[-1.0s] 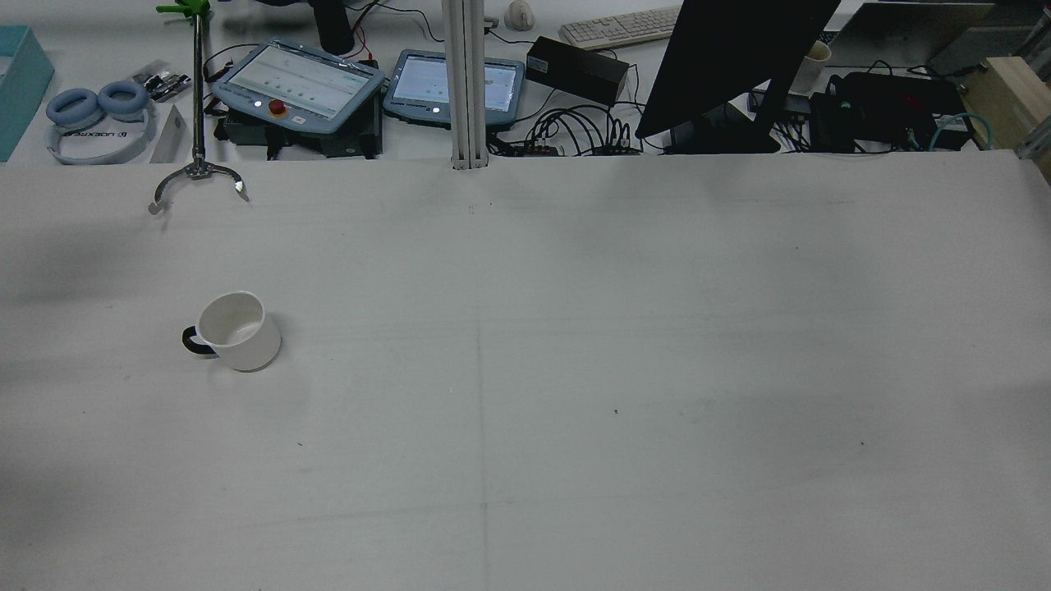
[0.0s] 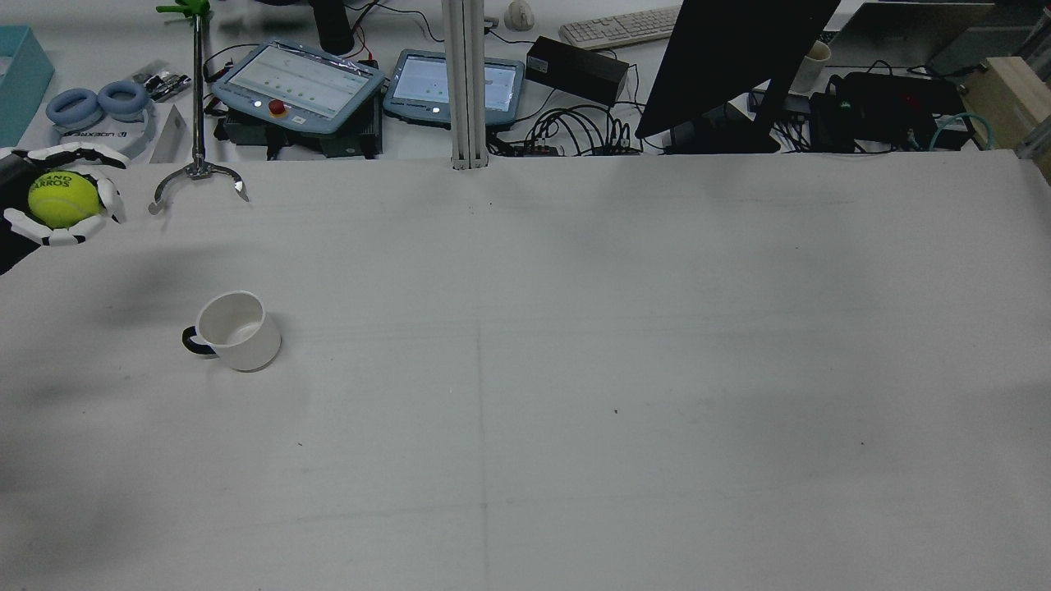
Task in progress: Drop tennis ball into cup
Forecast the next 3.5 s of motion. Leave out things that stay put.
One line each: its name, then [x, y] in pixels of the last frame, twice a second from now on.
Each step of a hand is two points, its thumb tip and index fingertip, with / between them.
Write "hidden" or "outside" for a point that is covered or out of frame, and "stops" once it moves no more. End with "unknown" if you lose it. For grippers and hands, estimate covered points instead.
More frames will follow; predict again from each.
yellow tennis ball: [64, 200] [165, 233] [177, 236] [194, 251] [204, 265] [236, 325] stops
robot hand: [102, 220]/[130, 164] [198, 254]/[226, 203] [212, 254]/[249, 194] [227, 267]/[261, 202] [227, 268]/[262, 204] [213, 264]/[241, 187] [132, 188]/[147, 122] [44, 130]/[30, 59]

